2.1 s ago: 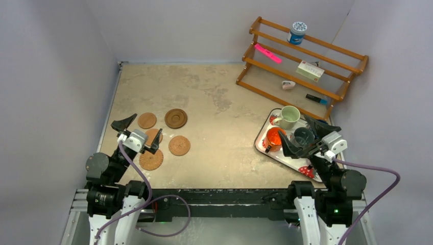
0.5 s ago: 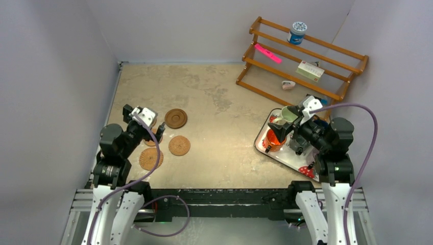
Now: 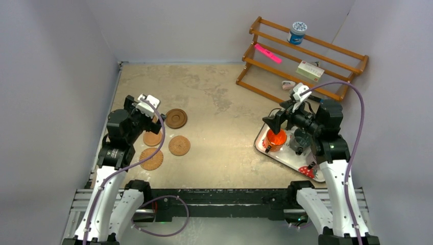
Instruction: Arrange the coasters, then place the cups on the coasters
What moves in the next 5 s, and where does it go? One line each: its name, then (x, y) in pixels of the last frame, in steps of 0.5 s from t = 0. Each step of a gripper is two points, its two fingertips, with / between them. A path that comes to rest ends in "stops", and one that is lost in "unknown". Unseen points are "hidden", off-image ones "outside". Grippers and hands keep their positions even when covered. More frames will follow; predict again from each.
dark brown wooden coaster: (176, 118) (176, 118) (176, 118) (176, 118) (176, 118) (176, 118) (176, 118) (179, 113) (182, 98) (185, 89) (185, 84)
robot's left gripper: (141, 103)/(162, 115) (145, 108)/(164, 121) (150, 110)/(167, 122) (154, 106)/(171, 119) (158, 101)/(174, 114) (163, 105)/(177, 118) (161, 105)/(174, 119) (165, 99)/(177, 113) (170, 82)/(182, 95) (172, 69)/(185, 81) (169, 61)/(183, 71)
robot's right gripper: (263, 117)/(279, 103) (253, 127)/(267, 112) (261, 136)/(276, 119) (265, 135)/(283, 119) (265, 139)/(283, 122) (264, 139)/(280, 122) (265, 126)/(282, 110) (266, 123)/(283, 107) (270, 125)/(289, 111) stops

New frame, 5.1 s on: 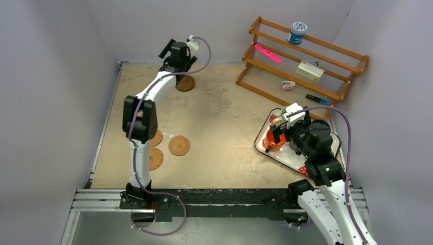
small light wooden coaster: hidden (147, 120) (147, 120) (149, 118) (158, 111) (165, 109) stops
small light wooden coaster: (153, 137) (153, 137) (153, 137) (153, 137) (153, 137) (153, 137) (153, 137) (153, 137) (159, 134) (178, 125) (196, 118)
robot's left gripper: (165, 52)/(180, 64) (127, 88)/(144, 100) (132, 102)/(147, 115) (142, 103)/(155, 116) (151, 90)/(163, 103) (158, 89)/(169, 103) (147, 82)/(162, 95) (143, 112)/(155, 128) (152, 117)/(161, 134) (180, 106)/(184, 124) (203, 96)/(206, 114)

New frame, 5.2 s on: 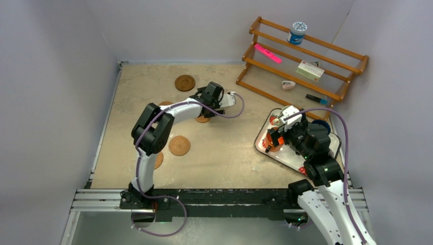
round woven coaster: (179, 146) (179, 146) (179, 146) (179, 146) (179, 146) (179, 146) hidden hidden hidden (198, 134) (198, 134)
robot's left gripper: (204, 92)/(208, 110) (202, 88)/(207, 105) (199, 86)/(205, 103) (198, 86)/(204, 103) (189, 86)/(196, 105) (179, 117)/(183, 136) (179, 129)/(180, 149) (188, 127)/(187, 146) (198, 117)/(199, 136) (170, 88)/(179, 105) (167, 64)/(179, 78)

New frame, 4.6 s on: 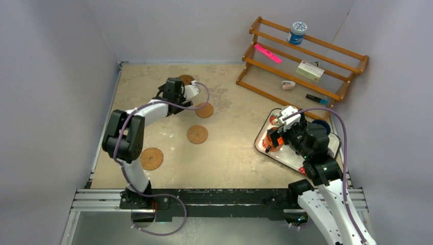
dark brown wooden coaster: (185, 83) (185, 83) (185, 83) (184, 83) (184, 83) (178, 82) stops
small light wooden coaster: hidden (166, 109) (166, 109) (166, 109) (166, 109) (166, 109) (166, 109) (165, 109) (165, 108) (148, 108) (144, 106)
robot's left gripper: (166, 89)/(176, 104) (169, 61)/(182, 73) (172, 66)/(184, 78) (171, 69)/(183, 80) (169, 70)/(181, 81) (161, 69)/(174, 80) (158, 64)/(173, 75) (152, 83)/(167, 95) (149, 97)/(162, 109) (124, 97)/(140, 107) (121, 94)/(137, 103)

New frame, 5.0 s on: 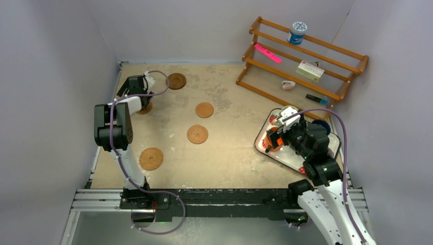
robot's left gripper: (121, 94)/(137, 103) (119, 92)/(136, 101) (149, 75)/(164, 89) (186, 83)/(195, 99) (185, 86)/(193, 102) (188, 90)/(196, 106) (189, 90)/(197, 106) (187, 92)/(195, 110) (190, 111)/(195, 130) (193, 115)/(197, 133) (190, 120)/(193, 139)

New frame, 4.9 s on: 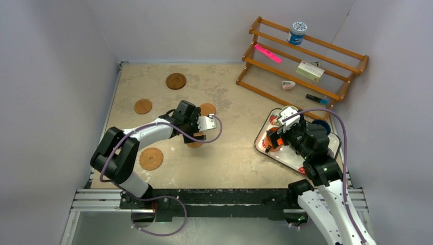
round woven coaster: (151, 159) (151, 159) (151, 159) (151, 159) (151, 159) (151, 159) (150, 156) (148, 147) (152, 141) (156, 140) (157, 141)
robot's left gripper: (191, 118)/(194, 137) (187, 124)/(190, 143) (187, 123)/(190, 142) (188, 124)/(190, 143) (179, 110)/(186, 129) (158, 119)/(164, 138) (148, 138)/(152, 157) (143, 126)/(148, 145) (150, 119)/(156, 137) (154, 120)/(159, 138) (153, 115)/(160, 134)

